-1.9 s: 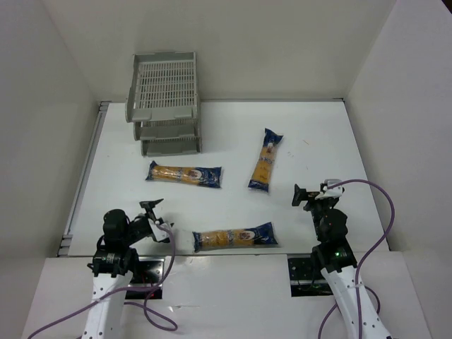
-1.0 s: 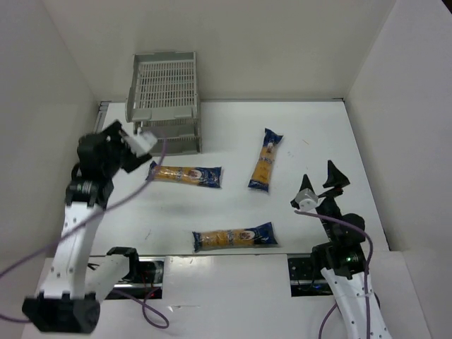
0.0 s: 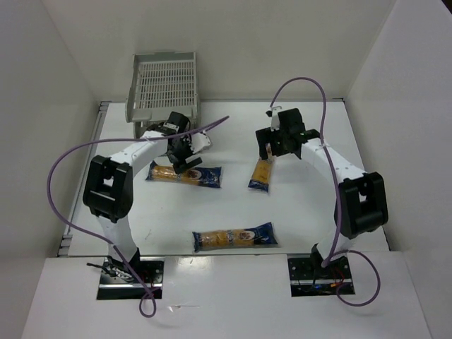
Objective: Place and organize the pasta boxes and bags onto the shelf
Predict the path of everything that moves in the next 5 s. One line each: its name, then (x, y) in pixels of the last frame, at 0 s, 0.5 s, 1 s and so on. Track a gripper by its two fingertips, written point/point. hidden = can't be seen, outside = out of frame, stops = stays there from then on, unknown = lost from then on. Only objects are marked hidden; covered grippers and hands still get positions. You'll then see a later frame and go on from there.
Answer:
blue and yellow spaghetti bag: (184, 174) (184, 174) (188, 173) (199, 146) (183, 64) (137, 44) (146, 55) (155, 74) (159, 83) stops
robot's left gripper: (176, 153)/(184, 172) (179, 169)/(185, 187) (184, 170)/(186, 177) (197, 154)/(200, 161) (171, 59)/(182, 66) (137, 49)/(146, 47) (146, 57)/(154, 54) (141, 66)/(162, 60) (181, 39)/(210, 53) (255, 156)/(269, 169) (265, 160)/(280, 172)
robot's right gripper: (261, 154)/(282, 148) (261, 155)/(282, 151) (262, 154)/(283, 149) (265, 150)/(286, 145) (265, 153)/(286, 148) (263, 154)/(284, 149) (262, 156)/(283, 152) (261, 156)/(282, 153) (274, 146)/(296, 146) (330, 148)/(355, 158) (343, 153)/(368, 166)

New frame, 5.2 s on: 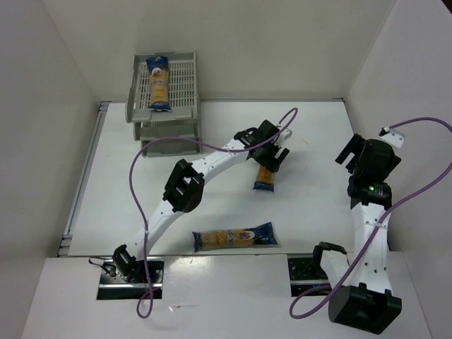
blue and yellow spaghetti bag: (268, 160) (268, 163) (235, 175) (234, 175) (209, 177) (174, 179) (169, 166) (163, 147) (164, 138) stops
robot's left gripper: (263, 161)/(277, 171) (266, 163)/(266, 164) (227, 174)/(240, 187) (233, 171)/(238, 176) (208, 180)/(212, 186) (174, 181)/(179, 182) (169, 166)/(174, 164) (166, 147)/(171, 143) (167, 138)/(171, 133) (167, 134)/(171, 130) (162, 144)/(173, 132)
robot's right gripper: (348, 154)/(373, 168) (343, 153)/(368, 166) (322, 151)/(348, 159) (323, 150)/(349, 157) (299, 143)/(323, 146) (280, 145)/(301, 145) (254, 142)/(274, 135) (197, 153)/(213, 141) (159, 160)/(174, 153) (155, 158)/(168, 154) (160, 164)/(166, 163)

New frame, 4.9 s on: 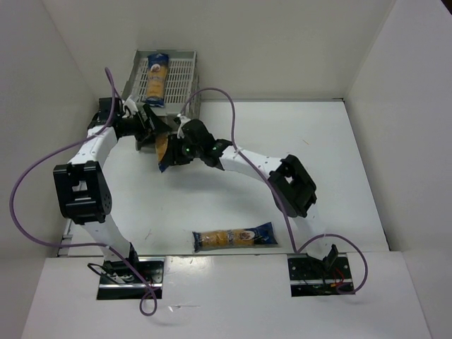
blue and yellow spaghetti bag: (162, 136) (160, 130) (157, 123) (156, 119) (157, 118) (160, 116) (160, 110) (159, 106) stops
blue and yellow spaghetti bag: (235, 237) (235, 237) (235, 237) (235, 237) (235, 237) (235, 237) (235, 237) (235, 237) (235, 237) (235, 237) (216, 227)
robot's left gripper: (163, 139)/(172, 129) (151, 150)/(166, 141) (119, 143)/(143, 140) (113, 168)/(138, 167) (122, 156)/(145, 157) (141, 147)/(163, 153) (128, 133)/(150, 140) (131, 130)/(154, 136) (129, 147)/(153, 154) (106, 163)/(132, 164) (110, 165)/(136, 166)
robot's right gripper: (161, 162)/(167, 161) (155, 151)/(162, 151) (153, 142)/(160, 143) (151, 137)/(158, 137) (144, 145)/(165, 142) (165, 147)/(175, 143) (177, 154)/(185, 150) (181, 174)/(196, 155) (245, 229)/(236, 206) (246, 249)/(235, 227) (216, 234)/(214, 225)

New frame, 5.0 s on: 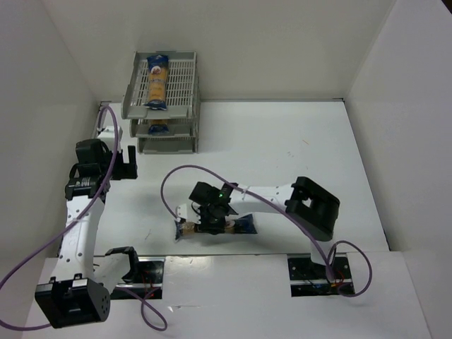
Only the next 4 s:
blue and yellow spaghetti bag: (215, 227) (180, 186) (169, 177) (167, 171) (169, 170) (168, 165) (166, 135) hidden hidden
robot's left gripper: (110, 165)/(136, 166) (99, 168)/(126, 165) (103, 165)/(129, 163) (106, 166)/(131, 164) (106, 167)/(132, 165) (105, 167)/(131, 164) (102, 165)/(128, 163) (100, 163)/(127, 161) (82, 158)/(110, 151)
robot's right gripper: (213, 234)/(212, 225) (172, 190)/(179, 187) (162, 176)/(171, 176) (155, 163)/(176, 163) (185, 199)/(186, 197) (165, 202)/(165, 202) (157, 167)/(157, 167) (161, 141)/(161, 141) (154, 173)/(154, 173)

